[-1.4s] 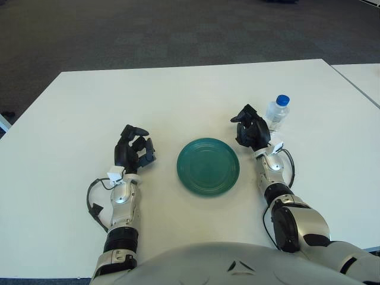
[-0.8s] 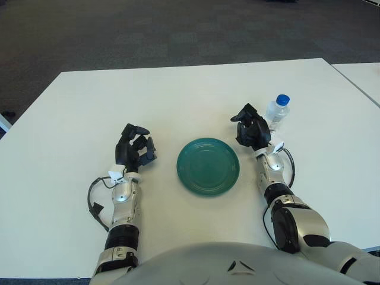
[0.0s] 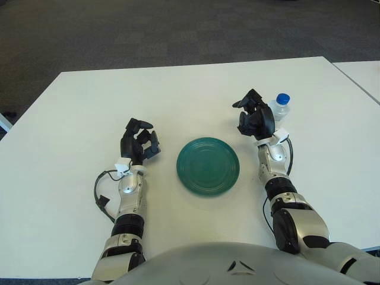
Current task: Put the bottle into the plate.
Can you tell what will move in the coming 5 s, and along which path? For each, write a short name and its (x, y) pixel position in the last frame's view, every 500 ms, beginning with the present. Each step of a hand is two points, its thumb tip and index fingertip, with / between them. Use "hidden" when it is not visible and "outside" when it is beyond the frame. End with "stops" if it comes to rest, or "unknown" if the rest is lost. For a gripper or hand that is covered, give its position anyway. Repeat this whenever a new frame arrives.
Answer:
clear bottle with blue cap: (275, 115) (275, 115) (275, 115) (275, 115) (275, 114) (270, 113) (262, 112) (257, 110) (256, 111) (254, 112) (252, 114)
hand on the left: (154, 132)/(152, 126) (156, 129)/(154, 124) (158, 127)/(156, 122) (160, 124)/(158, 120) (160, 123)/(159, 118) (159, 122)/(158, 117) (157, 121)/(157, 117) (155, 118)/(154, 115) (151, 117)/(152, 112) stops
hand on the right: (242, 113)/(233, 106) (250, 105)/(240, 97) (258, 96)/(246, 87) (286, 78)/(274, 70) (302, 73)/(292, 66) (291, 81)/(288, 70) (275, 92)/(279, 71) (264, 100)/(273, 74) (260, 106)/(268, 79) (256, 114)/(262, 84) (254, 120)/(258, 89)

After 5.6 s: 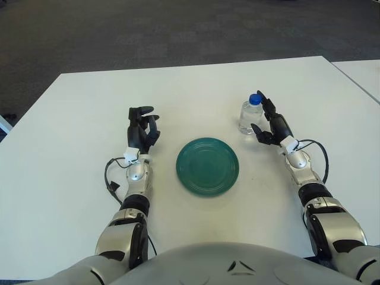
hand on the right: (252, 124)/(258, 91) (256, 121)/(260, 96) (260, 118)/(261, 101) (264, 117)/(261, 105) (265, 118)/(259, 105) (264, 118)/(257, 104) (261, 116)/(254, 99) (258, 115)/(252, 94) (256, 117)/(250, 91) (256, 122)/(250, 92) (255, 126)/(249, 95)

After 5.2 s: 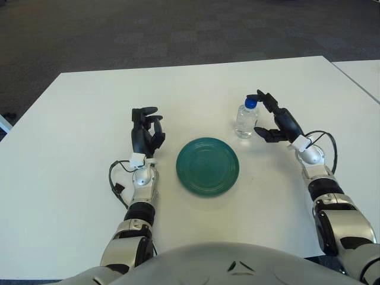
clear bottle with blue cap: (247, 119) (247, 119) (246, 119) (246, 122) (247, 121) (249, 119) (249, 121) (250, 124) (251, 126) (251, 129) (251, 130)
hand on the right: (255, 128)/(248, 96) (255, 130)/(247, 96) (255, 131)/(246, 96) (256, 134)/(246, 99) (255, 131)/(247, 97) (254, 128)/(247, 95) (255, 131)/(246, 96) (257, 137)/(247, 100) (259, 140)/(249, 102) (261, 145)/(248, 105) (263, 151)/(250, 109)

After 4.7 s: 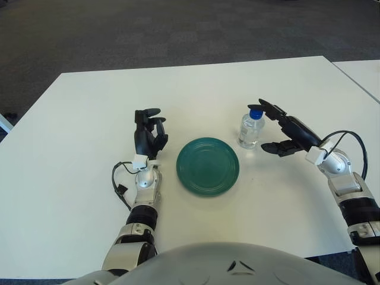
hand on the right: (261, 146)/(248, 106) (265, 154)/(251, 110) (264, 151)/(252, 108) (263, 148)/(251, 108) (262, 145)/(250, 108) (261, 143)/(249, 106) (260, 141)/(248, 104) (259, 137)/(249, 99) (259, 134)/(249, 95) (258, 132)/(248, 98) (256, 130)/(248, 99)

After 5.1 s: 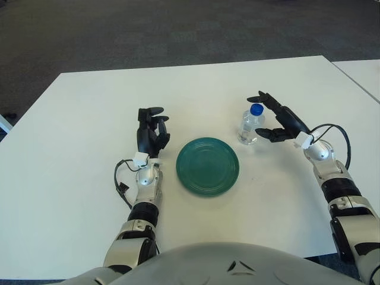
clear bottle with blue cap: (252, 126) (251, 125) (251, 125) (250, 127) (249, 131) (249, 136) (250, 143) (252, 151) (250, 149) (247, 148) (244, 148)
hand on the right: (256, 130)/(248, 99) (253, 131)/(247, 102) (252, 132)/(245, 104) (251, 137)/(243, 107) (253, 143)/(242, 112) (257, 148)/(244, 115) (258, 149)/(250, 122) (260, 145)/(262, 130) (257, 146)/(263, 136) (255, 146)/(263, 143) (253, 147)/(259, 144)

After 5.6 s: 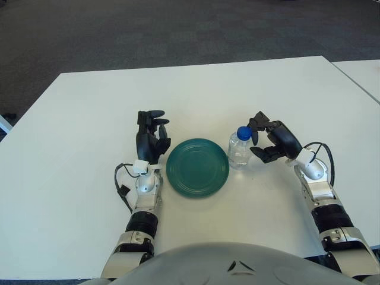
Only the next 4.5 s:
clear bottle with blue cap: (240, 149) (232, 142) (229, 139) (227, 138) (227, 137) (227, 137) (226, 137) (224, 133) (222, 131) (222, 129)
hand on the right: (251, 148)/(255, 144) (247, 150)/(242, 129) (245, 152)/(235, 122) (244, 153)/(233, 119) (243, 153)/(231, 116) (241, 150)/(227, 113) (233, 148)/(221, 113) (223, 143)/(213, 110) (215, 139)/(208, 111) (210, 138)/(209, 122)

